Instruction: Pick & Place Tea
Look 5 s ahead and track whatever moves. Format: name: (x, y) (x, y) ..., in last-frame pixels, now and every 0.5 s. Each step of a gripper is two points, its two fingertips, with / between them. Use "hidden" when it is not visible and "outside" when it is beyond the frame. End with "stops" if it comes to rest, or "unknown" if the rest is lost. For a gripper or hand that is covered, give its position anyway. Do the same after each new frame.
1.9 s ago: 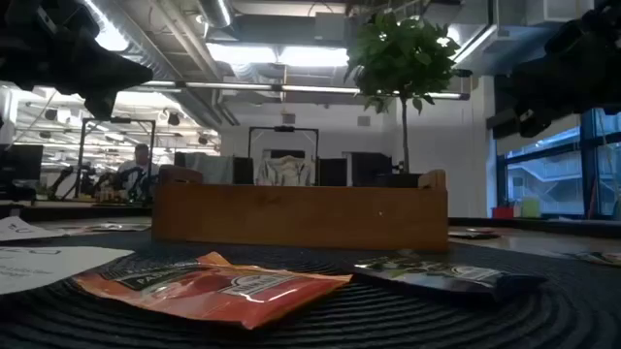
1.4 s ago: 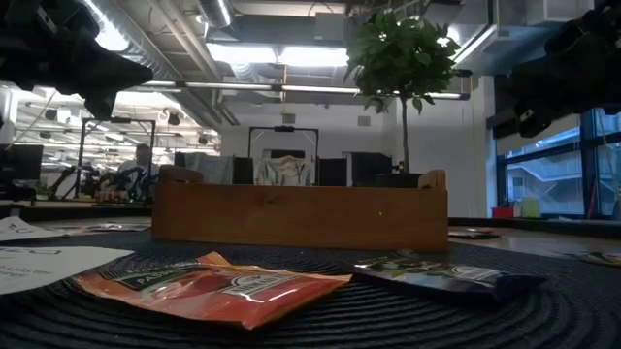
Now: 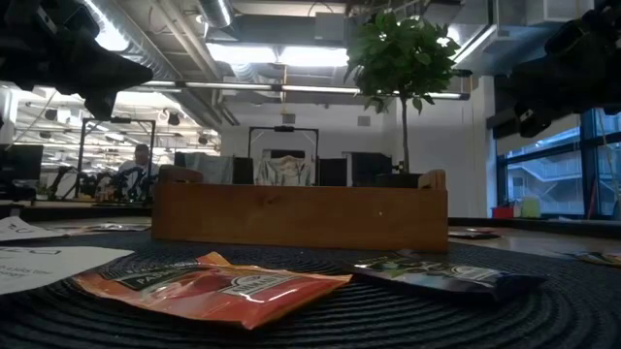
robot's left gripper: (152, 75)/(152, 75) (152, 76)/(152, 74) (152, 75)/(152, 75) (152, 76)/(152, 74) (152, 76)/(152, 75) (152, 75)/(152, 75) (153, 72)/(152, 71) (153, 60)/(151, 56) (158, 33)/(153, 24) (194, 34)/(190, 25) (254, 92)/(254, 86)
robot's right gripper: (509, 71)/(496, 85) (509, 71)/(496, 85) (509, 71)/(496, 85) (510, 71)/(497, 85) (518, 64)/(503, 79) (518, 64)/(503, 79) (509, 68)/(493, 86) (502, 69)/(484, 95) (491, 69)/(478, 96) (470, 60)/(463, 80) (426, 118)/(430, 128)

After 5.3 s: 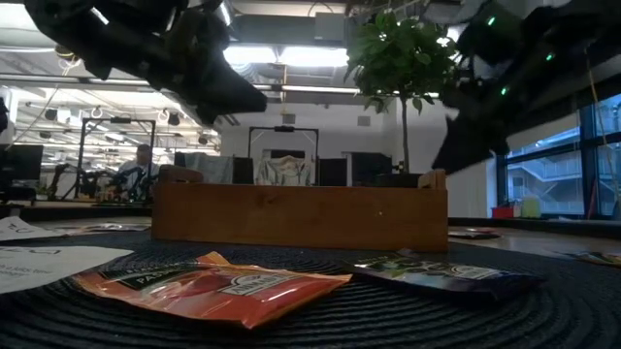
purple blackcurrant tea sachet: (473, 235) (473, 235) (466, 234) (457, 232) (449, 219) (421, 169) (383, 120) (388, 140) (389, 168) (385, 188) (383, 191)
robot's right gripper: (430, 173)/(438, 177) (445, 224)/(455, 224) (449, 235)/(459, 234) (455, 235)/(457, 235) (448, 216)/(448, 216) (404, 143)/(404, 143) (384, 94)/(384, 95) (392, 117)/(392, 117) (388, 142)/(388, 142) (389, 162)/(389, 162) (388, 162)/(389, 163)

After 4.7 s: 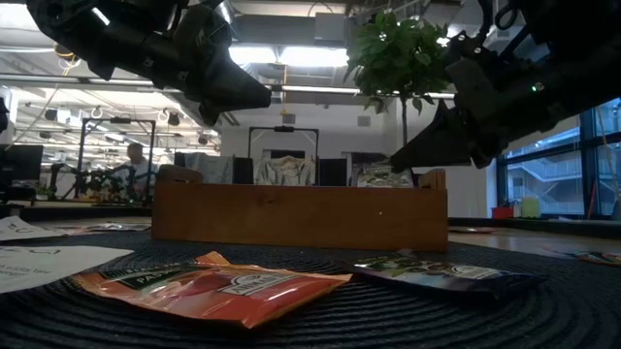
purple blackcurrant tea sachet: (384, 193) (382, 190) (380, 188) (380, 188) (380, 188) (380, 188) (378, 190) (375, 192) (376, 161) (380, 149) (383, 160)
robot's right gripper: (389, 162)/(389, 162) (387, 162)/(390, 164) (386, 128)/(389, 131) (420, 133)/(423, 138) (425, 150)/(431, 157) (396, 105)/(392, 121) (361, 146)/(357, 157) (365, 167)/(362, 174) (364, 136)/(364, 136) (375, 122)/(375, 122) (382, 150)/(381, 151)

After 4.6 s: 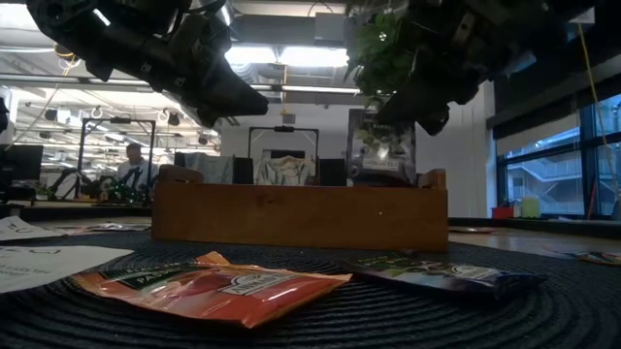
purple blackcurrant tea sachet: (381, 147) (383, 163) (385, 179) (387, 191) stops
robot's right gripper: (375, 122)/(375, 122) (382, 154)/(382, 155) (382, 154)/(381, 156) (388, 133)/(387, 140) (436, 165)/(439, 165) (441, 188)/(445, 186) (448, 208)/(453, 205) (446, 208)/(451, 205) (441, 210)/(450, 205) (443, 211)/(451, 207) (454, 236)/(461, 230)

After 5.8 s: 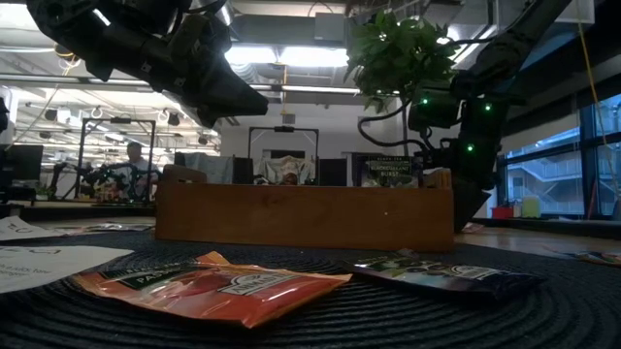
orange tea sachet: (463, 228) (456, 228) (450, 227) (446, 226) (445, 226) hidden hidden hidden hidden hidden hidden
robot's left gripper: (267, 109)/(267, 104) (267, 109)/(267, 104) (267, 109)/(267, 104) (267, 109)/(267, 104) (267, 109)/(267, 104) (267, 109)/(267, 104) (334, 123)/(336, 119) (366, 141)/(368, 139) (362, 176)/(364, 175) (379, 180)/(379, 180) (388, 213)/(388, 213)
robot's right gripper: (460, 238)/(460, 238) (453, 240)/(453, 240) (448, 223)/(448, 223) (442, 219)/(442, 219) (431, 207)/(431, 207) (413, 189)/(413, 189) (406, 183)/(406, 183) (414, 186)/(415, 185) (421, 199)/(425, 202) (423, 211)/(433, 215) (421, 211)/(433, 215)

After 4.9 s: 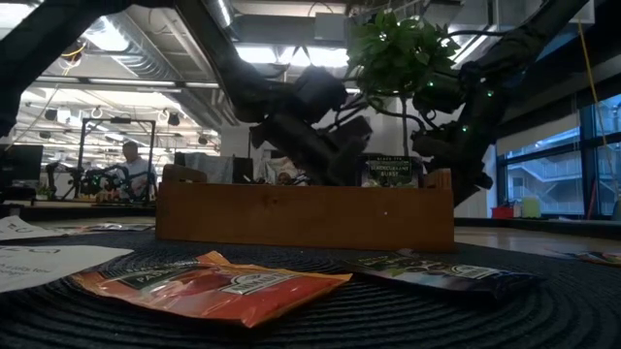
orange tea sachet: hidden hidden hidden hidden hidden (390, 149) (387, 48) (394, 8) hidden (319, 6) (318, 9)
robot's left gripper: (387, 208)/(387, 208) (386, 225)/(386, 225) (386, 226)/(386, 226) (384, 227)/(384, 227) (383, 226)/(383, 226) (336, 129)/(336, 129) (301, 51)/(301, 48) (313, 3)/outside outside (312, 9)/outside (312, 6)/outside
robot's right gripper: (422, 211)/(433, 215) (417, 226)/(431, 231) (403, 224)/(417, 232) (404, 223)/(414, 231) (410, 228)/(411, 229) (397, 167)/(397, 168) (404, 31)/(404, 32) outside outside outside outside

